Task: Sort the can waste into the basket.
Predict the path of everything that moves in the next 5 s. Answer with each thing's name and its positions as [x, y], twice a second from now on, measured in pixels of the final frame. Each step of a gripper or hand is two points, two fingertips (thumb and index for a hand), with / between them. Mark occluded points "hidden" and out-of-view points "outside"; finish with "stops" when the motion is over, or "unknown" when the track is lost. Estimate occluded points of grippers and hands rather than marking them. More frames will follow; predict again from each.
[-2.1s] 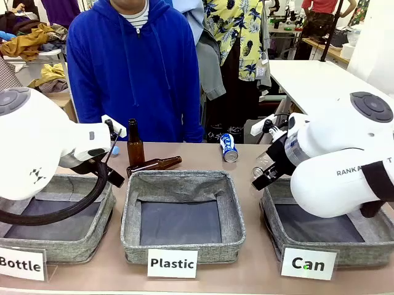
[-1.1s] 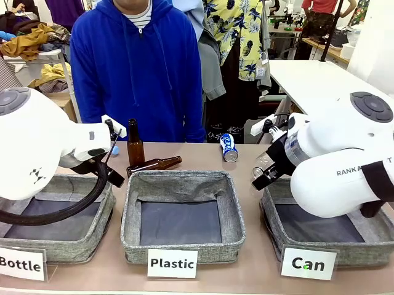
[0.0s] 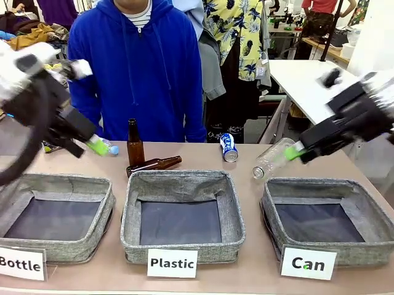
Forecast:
brown glass bottle: [135, 146] [135, 146] [135, 146] [132, 139] [127, 130] [105, 162] [77, 205] [76, 214] [61, 214] [56, 214] [59, 214]
hand on the left: outside outside [134, 116]/[128, 128] [135, 110]/[130, 120] [135, 103]/[131, 111] [118, 131]/[118, 140] [96, 167]/[100, 178] [98, 175]/[97, 184] [111, 115]/[110, 121] outside outside
robot's left gripper: [103, 152]/[83, 155] outside outside outside outside outside outside outside outside outside [33, 130]/[21, 128]
robot's right gripper: [302, 160]/[288, 154] [382, 153]/[385, 126] outside stops

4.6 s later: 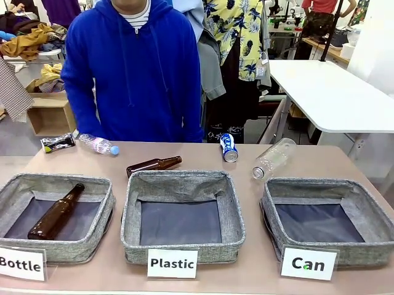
brown glass bottle: [55, 214] [60, 214] [64, 214] stops
small plastic bottle with blue cap: [98, 144] [98, 144] [98, 144] [98, 144] [98, 144] [98, 144] [103, 134] [124, 143] [151, 176] [171, 213] [186, 221]
hand on the left: outside outside outside outside outside [117, 144]/[107, 154] [117, 130]/[111, 139] [138, 136]/[138, 144] [168, 167]/[175, 174] [169, 179]/[177, 184] [145, 146]/[151, 146]
robot's left gripper: outside [41, 131]/[29, 127] [48, 139]/[35, 126] [49, 138]/[37, 126] [24, 123]/[19, 111] outside outside [2, 90]/[2, 90] outside outside outside

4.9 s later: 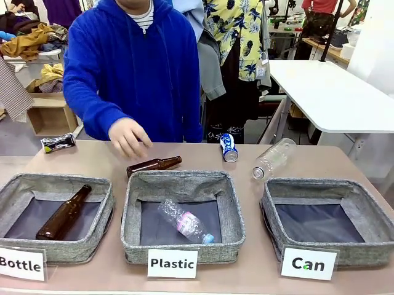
large clear plastic bottle: [274, 159] [274, 159] [274, 159] [274, 159] [274, 159] [274, 159] [274, 159] [273, 157] [268, 151] [263, 145] [238, 141]
crushed black can: [58, 143] [58, 143] [58, 143] [58, 143] [58, 143] [58, 143] [58, 141] [51, 134] [29, 130] [6, 125] [6, 124]
hand on the right: outside outside outside outside outside outside [205, 108]/[209, 115] [260, 143]/[284, 147] [257, 141]/[279, 145] [254, 139]/[275, 144] [237, 130]/[251, 136]
robot's left gripper: outside [11, 109]/[12, 103] [18, 118]/[17, 108] [55, 135]/[56, 123] [56, 147]/[58, 135] [56, 150]/[56, 140] [56, 147]/[56, 145] [53, 138]/[53, 134] [24, 121]/[27, 117] outside outside/[0, 130]

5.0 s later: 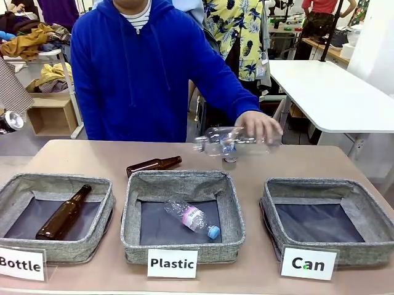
small plastic bottle with blue cap: [191, 218] [191, 218] [195, 207] [193, 205] stops
large clear plastic bottle: [238, 141] [184, 183] [179, 219] [178, 230] stops
crushed black can: [6, 124] [37, 138] [24, 144] [5, 133] [51, 137] [206, 140] [339, 199] [332, 191] [331, 196] [314, 221] [307, 224]
hand on the left: outside outside outside outside outside outside outside outside outside [134, 142]/[132, 150] [154, 162]/[157, 169]
hand on the right: [237, 130]/[251, 136] [187, 168]/[189, 179] [171, 183]/[167, 194] [171, 125]/[171, 119] [180, 88]/[181, 84] outside outside outside outside outside outside
robot's left gripper: outside/[0, 130] [39, 151]/[46, 146] [43, 162]/[50, 155] outside [47, 145]/[54, 138] [197, 154]/[199, 145] [333, 212]/[330, 198] [330, 202]/[329, 191] [332, 205]/[330, 188] [330, 205]/[327, 176] [332, 200]/[328, 168]

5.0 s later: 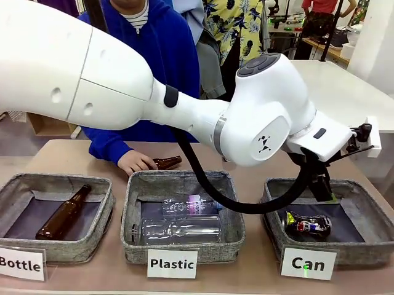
brown glass bottle: [153, 166] [119, 164] [85, 162] [56, 175] [32, 210] [38, 210] [50, 207] stops
hand on the left: [154, 162]/[157, 169] [123, 158]/[117, 169] [92, 155]/[78, 168] [66, 168]/[44, 180] [48, 205]/[19, 211] [48, 162]/[25, 162] [88, 109]/[87, 119] outside outside outside outside
robot's left gripper: [332, 200]/[328, 168] [327, 200]/[319, 168] [274, 147]/[260, 124] [206, 128]/[194, 110] [199, 147]/[192, 129] [193, 165]/[191, 146] [149, 159]/[154, 143] [65, 126]/[68, 126] [22, 125]/[33, 148] [19, 125]/[32, 150] [18, 124]/[31, 149]
robot's right gripper: outside outside outside [338, 202]/[353, 183] [368, 188]/[383, 167] [388, 168]/outside [361, 158]/[364, 128] [295, 158]/[290, 130] [279, 161]/[276, 133] [284, 161]/[281, 134] [283, 161]/[280, 134]

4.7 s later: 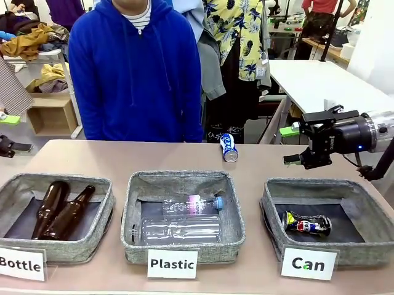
blue and white can: [228, 148] [228, 148] [228, 148] [228, 148] [228, 148] [228, 148] [228, 148] [228, 148] [230, 149] [238, 143] [283, 165]
robot's right gripper: [283, 161]/[280, 134] [283, 161]/[280, 134] [272, 141]/[253, 128] [253, 141]/[230, 136] [239, 142]/[217, 138] [238, 143]/[216, 139] [244, 154]/[222, 152] [231, 155]/[229, 155] [235, 155]/[224, 153] [244, 150]/[232, 149] [291, 170]/[281, 171]

